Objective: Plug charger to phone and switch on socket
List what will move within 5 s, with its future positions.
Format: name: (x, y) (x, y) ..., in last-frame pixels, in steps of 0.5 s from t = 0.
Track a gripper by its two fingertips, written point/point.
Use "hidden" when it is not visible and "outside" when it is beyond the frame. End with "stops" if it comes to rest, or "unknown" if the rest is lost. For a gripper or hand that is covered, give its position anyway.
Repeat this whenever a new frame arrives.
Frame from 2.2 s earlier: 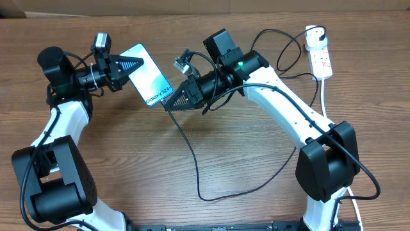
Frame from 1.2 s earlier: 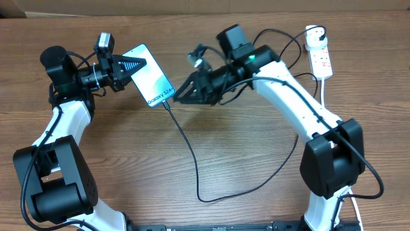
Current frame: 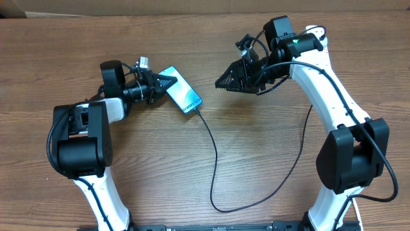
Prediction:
blue-screen smartphone: (180, 89) (177, 97) (177, 99) (172, 102) (167, 105) (165, 101) stops
robot's left gripper: (176, 80)/(176, 80) (173, 90)/(173, 90) (169, 92)/(173, 87) (166, 93)/(173, 83) (151, 100)/(161, 87) (137, 101)/(150, 89) (112, 81)/(130, 71) (99, 68)/(125, 55) stops
robot's right gripper: (218, 86)/(226, 88) (218, 86)/(227, 88) (218, 86)/(227, 88) (218, 86)/(227, 89) (218, 86)/(227, 88) (219, 86)/(227, 88) (243, 69)/(244, 69) (328, 43)/(328, 43) (344, 41)/(344, 41) (349, 33)/(349, 33) (343, 39)/(343, 39)

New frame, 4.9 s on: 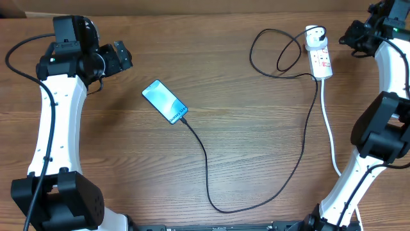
robot's right gripper: (346, 37)/(346, 37) (337, 45)/(337, 45) (330, 47)/(330, 47) (327, 48)/(327, 48) (326, 49)/(326, 49) (325, 49)/(325, 49) (324, 48)/(324, 48) (324, 48)/(332, 51) (323, 52)/(332, 57) (322, 51)/(335, 61) (331, 47)/(346, 57)

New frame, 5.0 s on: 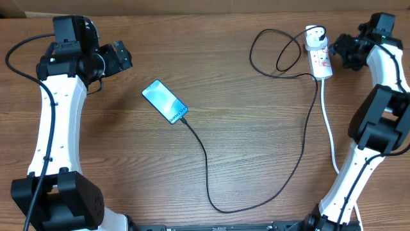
robot's right gripper: (331, 47)/(346, 57) (333, 43)/(348, 54) (328, 46)/(344, 56) (328, 47)/(344, 57) (328, 48)/(344, 58) (327, 50)/(343, 60) (326, 51)/(342, 61) (324, 51)/(339, 61) (324, 51)/(340, 61) (324, 51)/(341, 62) (328, 52)/(345, 63)

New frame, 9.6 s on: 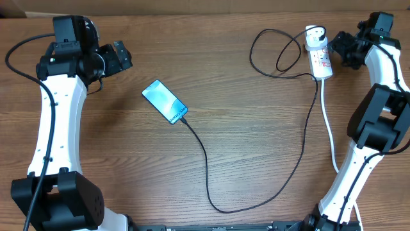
robot's left gripper: (97, 70)/(126, 56) (97, 70)/(126, 56) (97, 70)/(126, 56) (97, 70)/(126, 56) (97, 70)/(126, 56) (97, 70)/(126, 56) (97, 70)/(126, 56) (97, 70)/(126, 56) (97, 70)/(126, 56) (97, 70)/(126, 56) (96, 79)/(125, 65)
robot's right gripper: (329, 44)/(344, 56) (328, 45)/(344, 57) (327, 48)/(342, 60) (326, 48)/(341, 60) (325, 50)/(340, 62) (323, 51)/(340, 63) (330, 51)/(351, 67) (377, 26)/(403, 48) (393, 54)/outside (383, 126)/outside (357, 107)/(409, 108)

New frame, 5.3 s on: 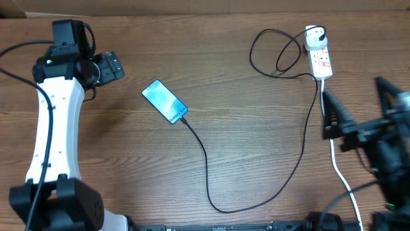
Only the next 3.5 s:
robot's left gripper: (82, 83)/(114, 68) (58, 91)/(94, 73) (67, 135)/(100, 117) (78, 148)/(109, 133) (83, 145)/(113, 131) stops
robot's right gripper: (319, 93)/(366, 78) (284, 119)/(320, 110) (283, 131)/(317, 127) stops

